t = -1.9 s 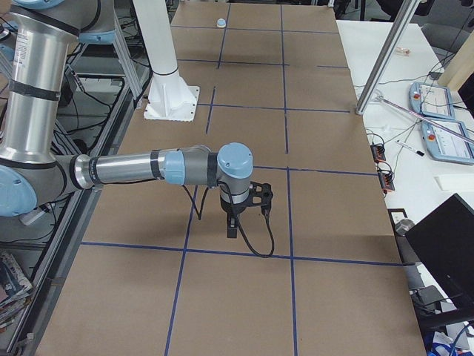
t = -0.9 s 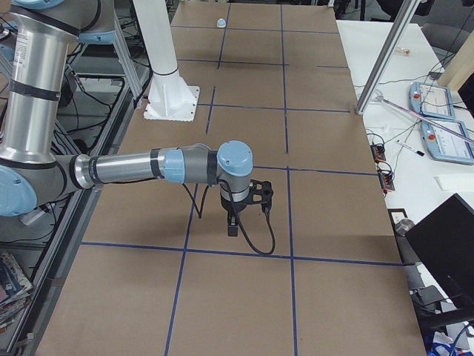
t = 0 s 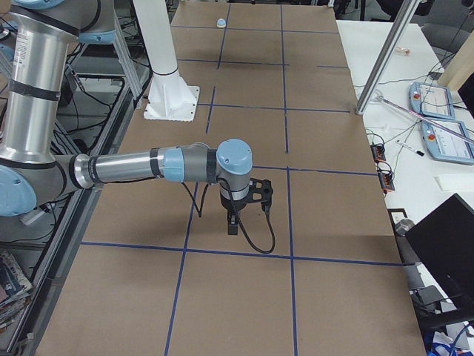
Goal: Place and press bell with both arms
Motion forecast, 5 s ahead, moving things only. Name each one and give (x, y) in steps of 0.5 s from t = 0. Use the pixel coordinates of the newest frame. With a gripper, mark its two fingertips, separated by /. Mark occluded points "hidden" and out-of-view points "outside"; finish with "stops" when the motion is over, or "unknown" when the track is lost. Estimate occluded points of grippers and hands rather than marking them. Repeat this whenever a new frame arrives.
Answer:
small blue and white bell: (221, 23) (221, 23) (221, 23) (221, 23) (221, 23) (221, 23) (222, 23) (222, 24) (232, 25) (243, 27) (250, 42)
robot's left gripper: outside/(253, 6) (251, 11)/(246, 17) (239, 19)/(234, 24) (229, 20)/(224, 26) (225, 21)/(219, 27) (223, 21)/(218, 27) (223, 22)/(218, 27) (223, 23)/(219, 27) (232, 23)/(228, 27) (245, 27)/(242, 31) (259, 35)/(258, 39)

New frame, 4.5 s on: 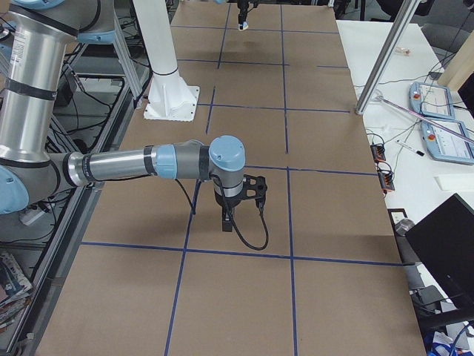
small blue and white bell: (243, 26) (249, 40) (256, 55) (262, 69) (267, 82) (272, 95) (276, 105) stops
robot's left gripper: (243, 27)/(241, 31) (258, 35)/(257, 39) (263, 52)/(263, 56) (260, 71)/(261, 76) (269, 91)/(272, 98) (274, 101)/(277, 108) (273, 102)/(276, 110) (272, 99)/(276, 109) (274, 91)/(277, 101) (272, 69)/(272, 78) (275, 37)/(271, 45)

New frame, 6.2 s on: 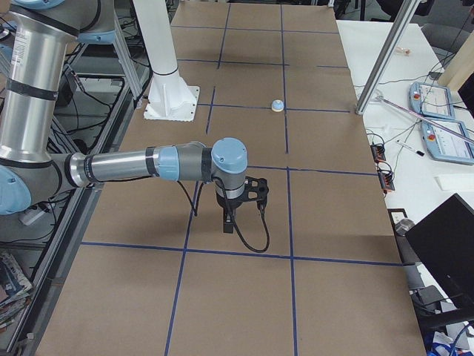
robot's right gripper: (231, 204)/(229, 229) (232, 203)/(230, 228) (249, 181)/(250, 204) (264, 132)/(266, 150) (264, 104)/(266, 117) (269, 93)/(269, 103) (275, 97)/(275, 97) (280, 100)/(280, 100) stops

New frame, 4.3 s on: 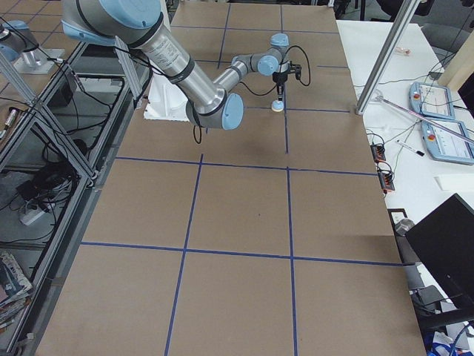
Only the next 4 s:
robot's right gripper: (280, 100)/(280, 100) (278, 103)/(278, 103) (280, 95)/(280, 95) (288, 89)/(288, 92) (292, 100)/(296, 113) (287, 132)/(295, 147) (277, 169)/(288, 186) (258, 210)/(263, 234) (243, 226)/(244, 252)

